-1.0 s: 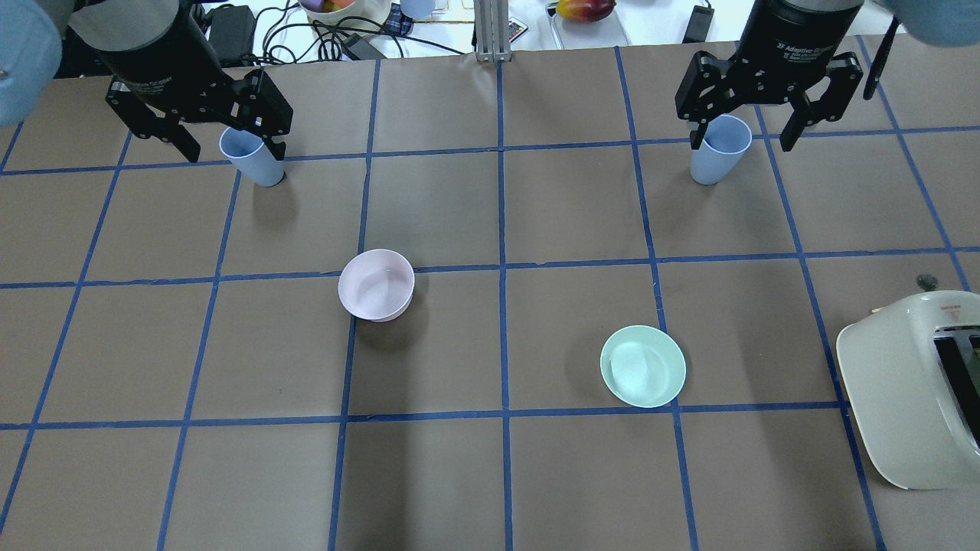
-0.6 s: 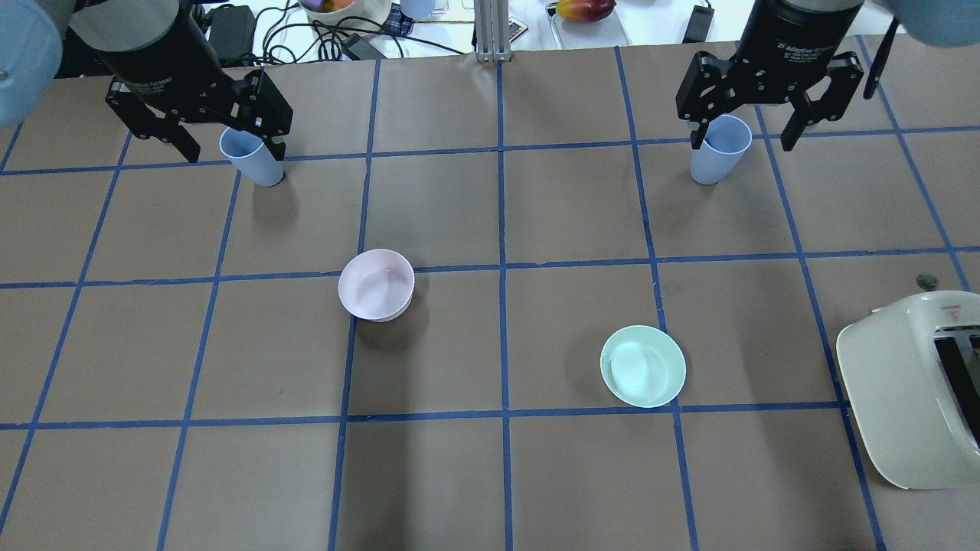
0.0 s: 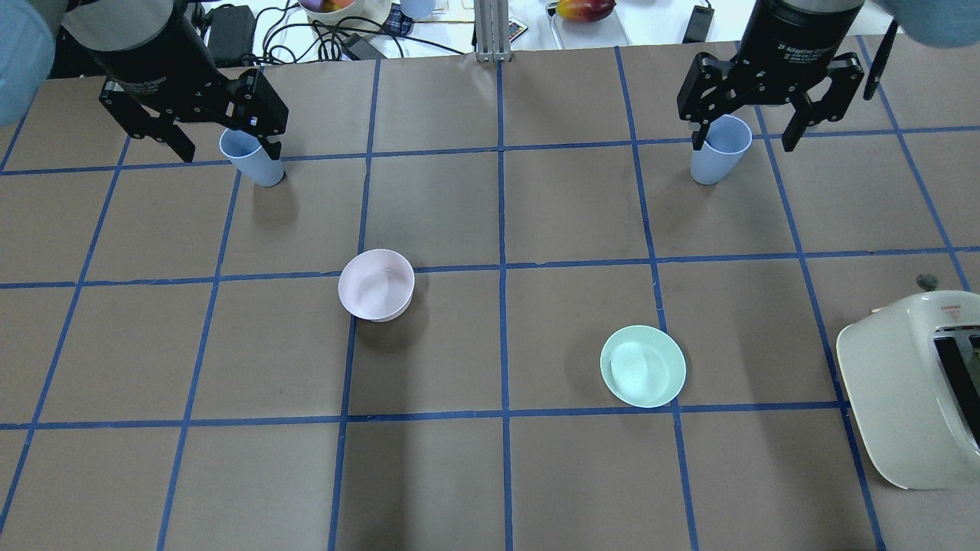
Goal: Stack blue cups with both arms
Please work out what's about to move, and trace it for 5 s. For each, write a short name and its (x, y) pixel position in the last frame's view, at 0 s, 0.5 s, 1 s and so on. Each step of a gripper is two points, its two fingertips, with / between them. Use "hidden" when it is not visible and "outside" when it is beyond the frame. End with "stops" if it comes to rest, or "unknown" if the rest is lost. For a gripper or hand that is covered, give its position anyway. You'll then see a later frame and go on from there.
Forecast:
blue cup: (253, 156) (253, 156) (253, 156) (253, 157) (267, 158) (379, 160) (466, 179) (496, 193) (502, 196) stops
blue cup: (720, 148) (720, 148) (720, 148) (720, 148) (720, 148) (720, 148) (720, 148) (720, 148) (720, 148) (720, 147) (693, 135)
robot's left gripper: (196, 158)/(275, 155) (220, 146)/(286, 147) (236, 148)/(289, 153) (242, 158)/(286, 163) (288, 160)/(292, 160) (407, 150)/(410, 150) (511, 185)/(514, 184) (503, 182)/(520, 180) (403, 136)/(465, 129) (300, 156)/(376, 149) (267, 157)/(342, 148)
robot's right gripper: (699, 145)/(781, 146) (698, 142)/(780, 143) (698, 142)/(780, 143) (698, 138)/(780, 140) (699, 133)/(780, 135) (716, 116)/(791, 118) (695, 112)/(758, 114) (679, 124)/(735, 126) (673, 136)/(724, 138) (691, 140)/(705, 140) (692, 119)/(694, 120)

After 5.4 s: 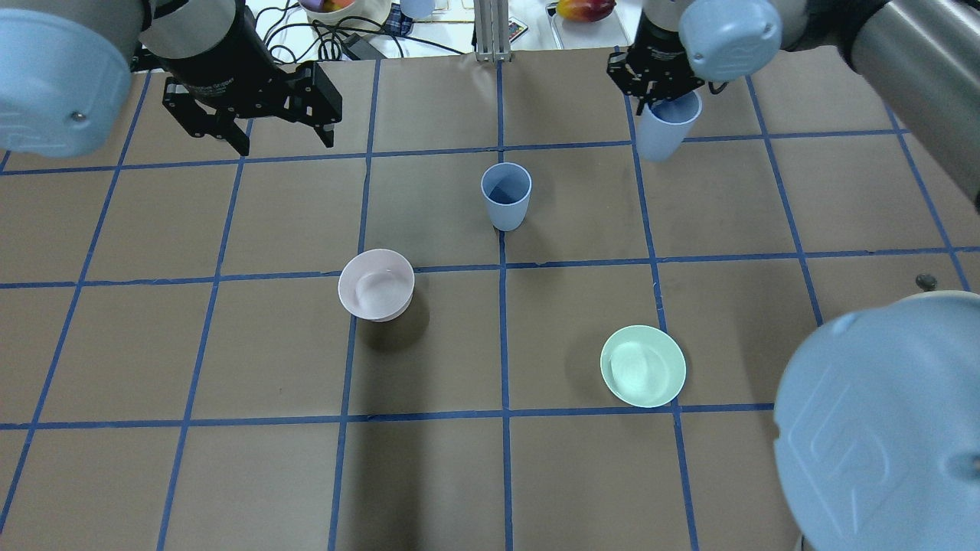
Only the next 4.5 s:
blue cup: (666, 124) (540, 159) (512, 176) (506, 179) (508, 178) (513, 176) (504, 183) stops
robot's right gripper: (610, 116)/(612, 116) (507, 148)/(509, 148) (483, 159)/(486, 160) (481, 162)/(483, 162) (476, 147)/(479, 148) (475, 151)/(481, 152) (483, 146)/(492, 148) (532, 114)/(587, 125) (608, 96)/(678, 103) (666, 105)/(744, 109)

